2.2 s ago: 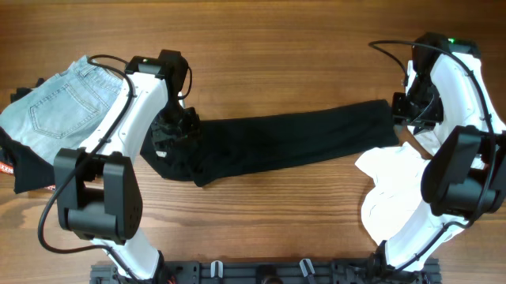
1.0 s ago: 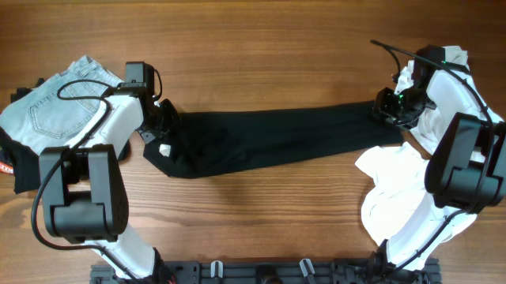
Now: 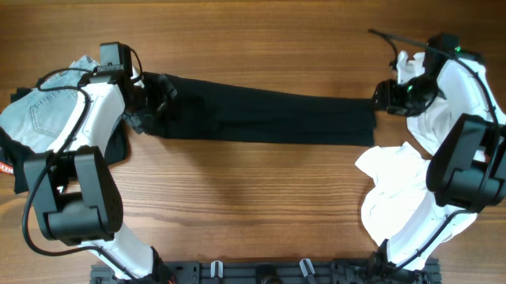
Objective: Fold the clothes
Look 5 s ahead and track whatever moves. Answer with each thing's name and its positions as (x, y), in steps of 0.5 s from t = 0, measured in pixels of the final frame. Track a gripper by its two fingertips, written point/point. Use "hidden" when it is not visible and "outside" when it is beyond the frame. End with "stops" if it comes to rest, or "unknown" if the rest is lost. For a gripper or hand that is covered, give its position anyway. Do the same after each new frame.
robot's left gripper: (154, 120)/(179, 96) (155, 134)/(181, 109) (155, 145)/(183, 121) (155, 145)/(183, 122) (155, 144)/(183, 121) (153, 117)/(181, 98) (163, 118)/(192, 103) (160, 101)/(191, 96) (171, 100)/(199, 96) (183, 108)/(211, 106) (193, 113)/(193, 113)
robot's right gripper: (369, 108)/(388, 111) (353, 127)/(358, 129) (384, 99)/(386, 100) (310, 101)/(314, 101) (290, 102)/(315, 102) (284, 107)/(307, 108) (279, 112)/(303, 112) (278, 112)/(303, 112) (278, 114)/(304, 113) (278, 115)/(304, 113) (284, 114)/(314, 113)

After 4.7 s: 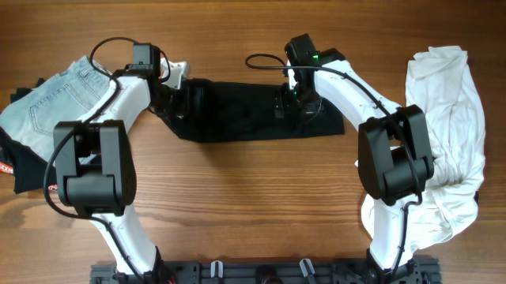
black garment: (255, 111) (255, 113) (238, 107) (266, 114) (268, 110) (271, 109) (280, 113) (281, 114) (267, 105) (153, 100) (69, 100)
robot's left gripper: (183, 109)/(208, 108) (188, 117)/(188, 117) (182, 85)/(183, 85) (275, 86)/(280, 86) (239, 61)/(252, 60) (229, 87)/(241, 86) (221, 141)/(221, 141) (249, 80)/(277, 79) (280, 95)/(280, 95) (114, 53)/(115, 53) (42, 86)/(42, 85)
robot's right gripper: (278, 115)/(304, 114) (312, 91)/(345, 95) (325, 114)/(357, 117) (324, 119)/(355, 123) (309, 111)/(338, 115) (286, 116)/(297, 117) (317, 102)/(337, 103) (329, 90)/(359, 91) (329, 94)/(360, 95) (332, 96)/(363, 97) (334, 99)/(365, 100)

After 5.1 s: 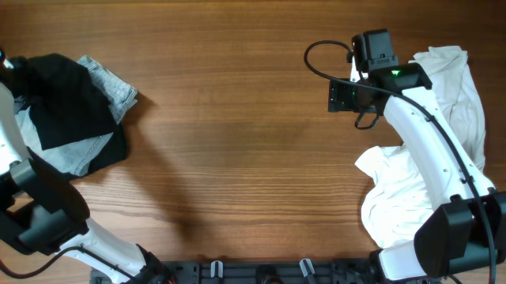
black garment: (67, 101) (65, 109) stops
robot's left gripper: (35, 91)/(40, 86) (29, 81)/(45, 63) (50, 105)/(70, 79) (130, 55)/(165, 46) (133, 149)/(174, 137) (109, 162)/(153, 144) (106, 171)/(149, 153) stops
robot's right gripper: (334, 99)/(365, 100) (333, 99)/(365, 100) (333, 102)/(365, 103) (317, 93)/(355, 96) (343, 133)/(379, 143) (361, 143)/(402, 146) (356, 149)/(395, 157) (348, 173)/(386, 177) (351, 150)/(392, 142) stops

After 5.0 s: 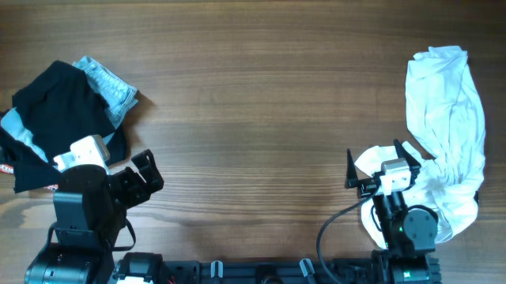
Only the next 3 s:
robot's left gripper: (105, 172)/(149, 153) (105, 172)/(149, 153) (105, 172)/(149, 153) (105, 172)/(149, 153) (93, 182)/(136, 161) (128, 153)/(167, 148) (129, 153)/(167, 149)
robot's right gripper: (349, 150)/(393, 141) (339, 164)/(376, 154) (349, 150)/(394, 140) stops

